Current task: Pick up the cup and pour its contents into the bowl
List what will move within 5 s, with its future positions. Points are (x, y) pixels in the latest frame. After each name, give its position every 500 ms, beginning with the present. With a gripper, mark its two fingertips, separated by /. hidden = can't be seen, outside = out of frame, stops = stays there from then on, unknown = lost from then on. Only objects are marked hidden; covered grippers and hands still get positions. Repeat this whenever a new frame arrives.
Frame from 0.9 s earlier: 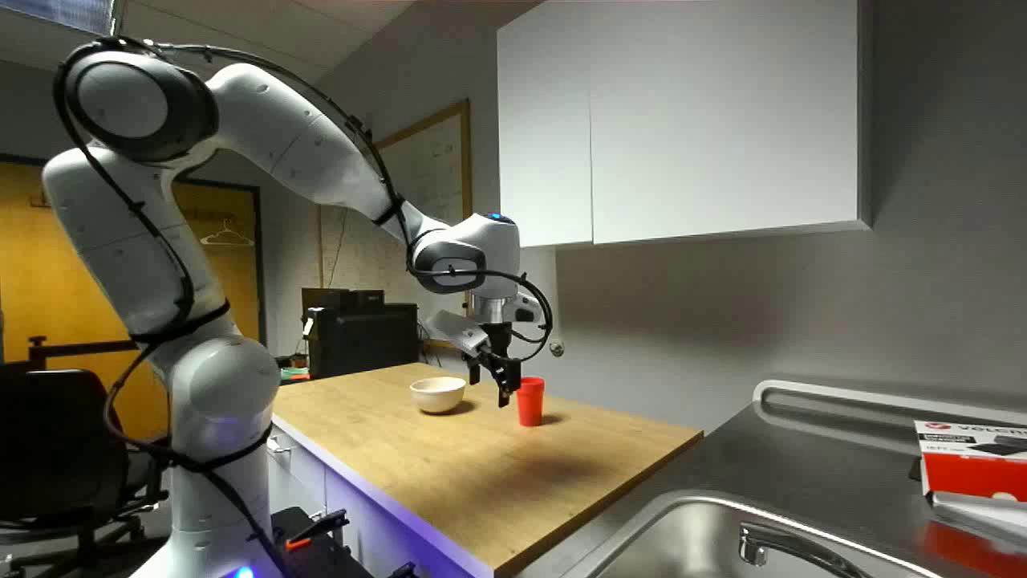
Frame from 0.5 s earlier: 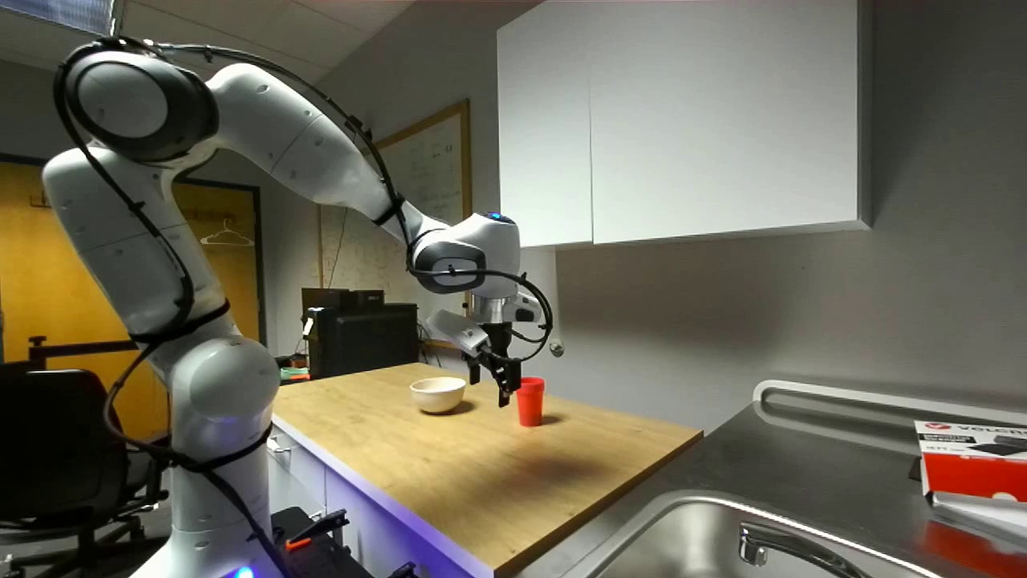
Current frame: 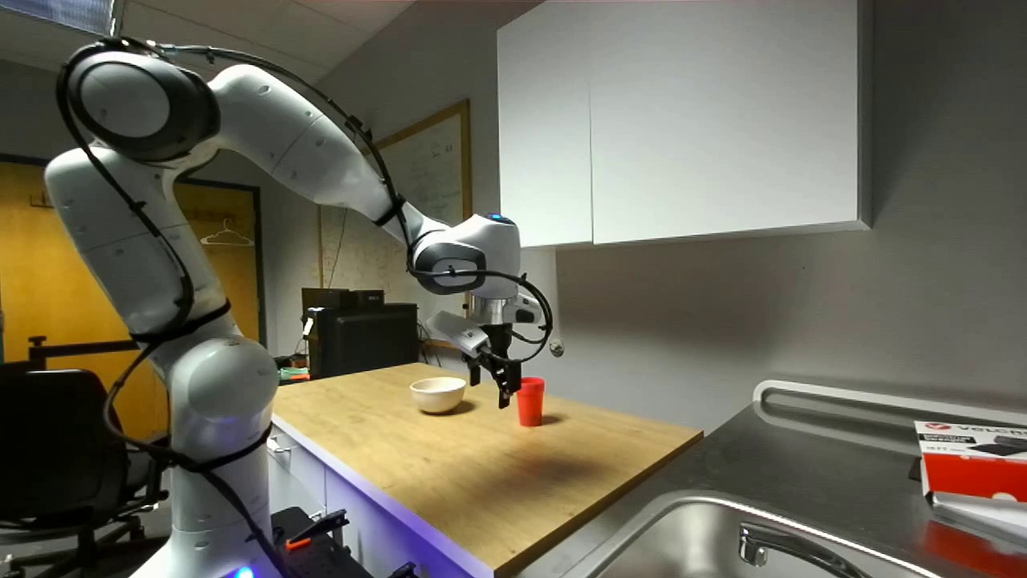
red plastic cup: (530, 401) (530, 401) (530, 401) (530, 401) (533, 401) (551, 403) (562, 404) (558, 406) (521, 398) (489, 383) (478, 377)
gripper: (503, 407)/(475, 386) (514, 407)/(487, 387) (530, 395)/(504, 378) (551, 389)/(524, 374) (569, 406)/(543, 390) (571, 426)/(556, 416) (572, 415)/(571, 414) (576, 408)/(575, 408) (533, 399)/(532, 399) (502, 377)/(501, 378) (482, 370)/(481, 371)

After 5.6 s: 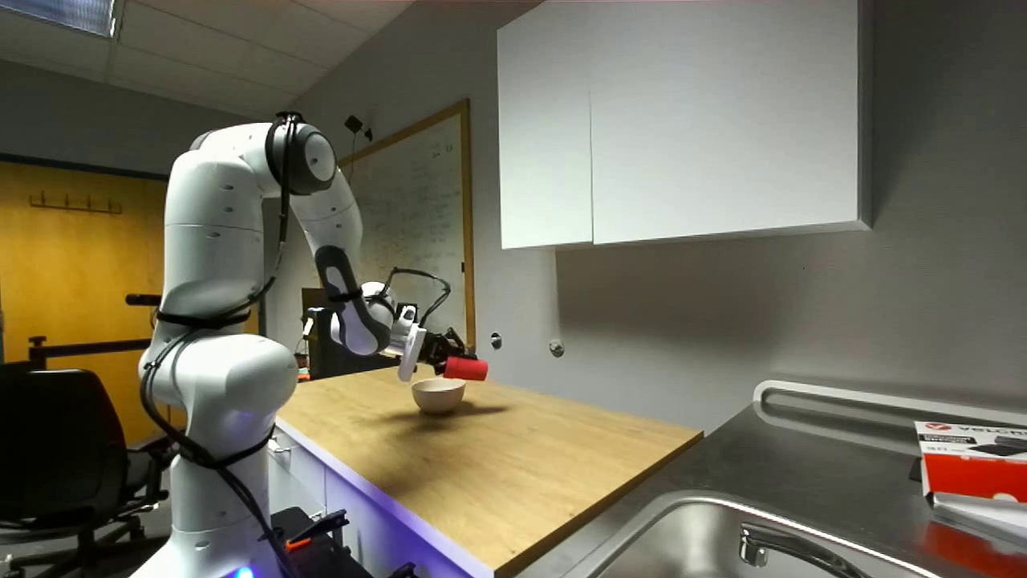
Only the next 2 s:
red plastic cup: (465, 369) (450, 371) (442, 374) (440, 362) (440, 352)
gripper: (475, 355)/(474, 356) (458, 356)/(457, 357) (447, 359)/(447, 361) (444, 346)/(444, 347) (438, 335)/(438, 336)

